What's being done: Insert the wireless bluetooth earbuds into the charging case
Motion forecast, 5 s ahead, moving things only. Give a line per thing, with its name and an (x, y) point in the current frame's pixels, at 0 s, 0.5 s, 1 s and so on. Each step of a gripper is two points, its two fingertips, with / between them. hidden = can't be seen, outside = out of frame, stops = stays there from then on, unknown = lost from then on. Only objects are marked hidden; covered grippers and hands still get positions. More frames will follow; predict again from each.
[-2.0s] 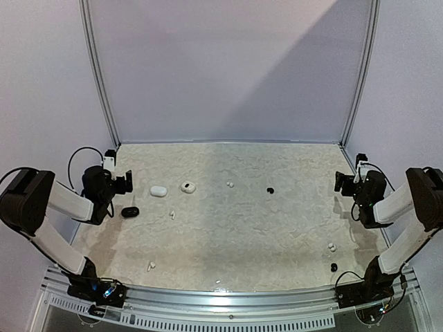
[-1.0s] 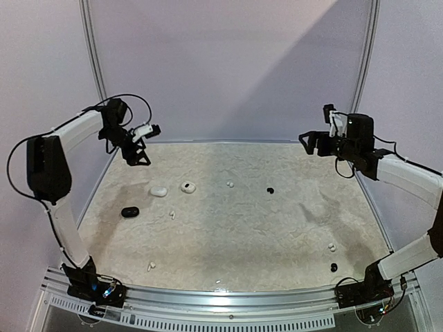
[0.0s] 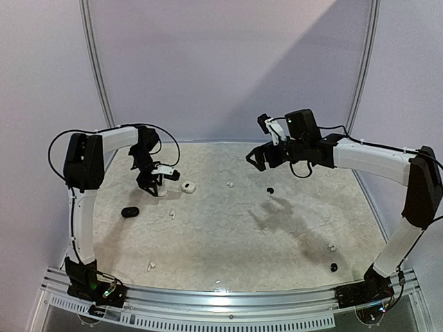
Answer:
white oblong charging case: (159, 191) (161, 185) hidden hidden hidden (206, 118) (204, 117) (202, 120) (201, 122) (201, 130) (201, 144)
robot's left gripper: (160, 186)/(156, 196) (161, 185)/(158, 192) (193, 148)/(191, 160) (202, 143)/(200, 155) (202, 143)/(200, 159) (178, 130)/(181, 148) (190, 129)/(189, 140) (195, 125)/(194, 134) (196, 126)/(196, 130) (196, 128)/(196, 134) (193, 143)/(193, 151)
robot's right gripper: (247, 159)/(267, 149) (242, 143)/(264, 136) (216, 142)/(234, 147) (200, 151)/(212, 153) (202, 153)/(207, 153) (210, 151)/(213, 149) (207, 125)/(209, 120) (205, 128)/(206, 123) (205, 131)/(206, 126) (202, 135)/(208, 126) (200, 147)/(205, 139)

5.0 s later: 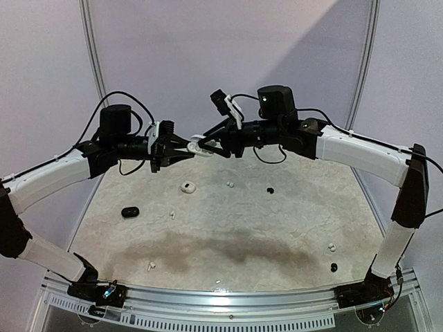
white rounded earbud: (332, 247) (332, 247) (332, 247) (332, 247) (332, 247) (332, 247) (331, 247) (330, 247) (326, 248) (318, 251) (311, 252)
robot's right gripper: (200, 144)/(205, 137) (201, 146)/(207, 137) (200, 142)/(209, 134) (202, 138)/(212, 130) (238, 117)/(254, 117) (330, 207)/(339, 208) (340, 240)/(347, 240) (333, 244)/(339, 245) (327, 246)/(332, 247) (318, 250)/(322, 250) (311, 253)/(314, 253)

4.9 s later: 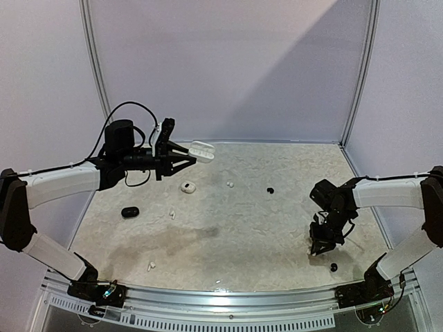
white oblong charging case: (201, 151) (200, 148) (197, 134) (197, 122) (197, 119) (197, 120) (198, 121) (199, 122) (199, 122) (195, 121) (187, 120)
white rounded earbud: (311, 252) (303, 237) (270, 163) (228, 121) (210, 114) (204, 118) (203, 119) (204, 122) (205, 123) (201, 121) (193, 120)
robot's left gripper: (193, 155)/(194, 160) (192, 153)/(193, 158) (190, 137)/(192, 142) (190, 126)/(192, 132) (189, 124)/(192, 130) (190, 125)/(192, 130) (191, 127)/(194, 132) (192, 127)/(194, 132) (192, 127)/(194, 132) (187, 125)/(190, 128) (175, 122)/(179, 124)
robot's right gripper: (311, 252)/(315, 253) (309, 251)/(312, 251) (272, 152)/(275, 152) (225, 116)/(228, 115) (212, 110)/(215, 109) (207, 116)/(210, 114) (206, 120)/(209, 118) (205, 123)/(212, 119) (207, 129)/(215, 123) (210, 127)/(223, 118) (232, 131)/(244, 132)

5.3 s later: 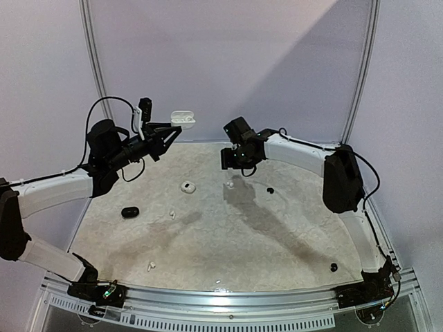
white oblong charging case: (183, 120) (183, 121) (183, 122) (184, 122) (184, 123) (185, 124) (185, 124) (185, 125) (185, 127) (186, 128) (188, 130)
white rounded earbud: (188, 120) (189, 121) (189, 121) (189, 121) (190, 123) (190, 124) (190, 124) (190, 125) (191, 127) (192, 128) (194, 130)
white rounded earbud: (230, 184) hidden hidden hidden hidden hidden (229, 227) (229, 227) (229, 228) (228, 231) (234, 192)
robot's left gripper: (175, 125)/(179, 128) (176, 127)/(179, 130) (176, 127)/(179, 130) (176, 127)/(180, 130) (176, 128)/(180, 131) (177, 129)/(180, 132) (177, 130)/(180, 133) (177, 131)/(181, 134) stops
robot's right gripper: (223, 163)/(239, 163) (224, 182)/(237, 180) (227, 185)/(234, 183) (228, 194)/(232, 192) (227, 230)/(231, 224) (223, 222)/(232, 212) (231, 209)/(236, 207) (230, 223)/(235, 221) (229, 226)/(234, 224) (227, 230)/(230, 228) (230, 229)/(231, 229)

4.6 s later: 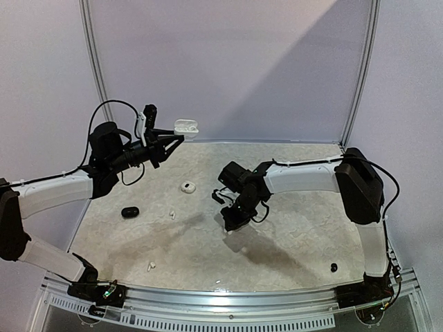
white oblong charging case: (186, 129) (188, 130) (192, 135) (197, 147) (198, 149) (198, 149) (198, 150) (198, 150) (196, 151) (193, 149) (162, 136)
white rounded earbud: (192, 129) (194, 130) (198, 137) (203, 150) (204, 152) hidden hidden hidden (204, 154) hidden hidden
white rounded earbud: (228, 232) (235, 185) (224, 144) (190, 135) (190, 142) (190, 144) (190, 147) (191, 149) (192, 151) hidden hidden
robot's left gripper: (178, 134)/(182, 137) (178, 133)/(181, 137) (184, 140)/(185, 146) (190, 149)/(189, 156) (191, 151)/(190, 158) (191, 152)/(190, 159) (191, 153)/(191, 160) (191, 151)/(192, 157) (188, 149)/(190, 157) (187, 148)/(189, 155) (158, 126)/(161, 126)
robot's right gripper: (227, 230)/(229, 229) (230, 223)/(231, 223) (246, 106)/(247, 105) (189, 133)/(190, 132) (192, 139)/(192, 138) (191, 146)/(191, 145) (189, 157)/(192, 146) (183, 147)/(188, 133) (192, 109)/(203, 101) (204, 132)/(216, 124) (264, 150)/(280, 148)

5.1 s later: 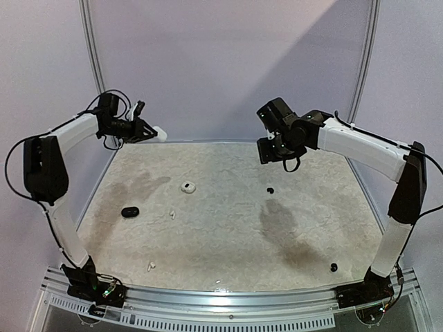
white oblong charging case: (158, 134) (155, 169) (154, 177) stops
black charging case: (130, 212) (130, 212) (130, 212) (130, 212) (130, 212) (132, 208) (144, 186) (173, 154) (186, 147) stops
robot's left gripper: (153, 136)/(156, 134) (150, 172)/(153, 168) (140, 183)/(154, 170) (130, 172)/(129, 189) (129, 203)/(122, 219) (131, 209)/(128, 217) (147, 171)/(144, 181) (177, 149)/(176, 162) (187, 137)/(187, 150) stops
robot's right gripper: (262, 155)/(278, 152) (258, 157)/(275, 155) (257, 155)/(275, 153) (246, 153)/(274, 149) (242, 151)/(269, 147) (239, 153)/(266, 148) (230, 134)/(256, 132) (202, 128)/(221, 128) (189, 150)/(199, 149) (189, 151)/(195, 150) (187, 149)/(193, 148)

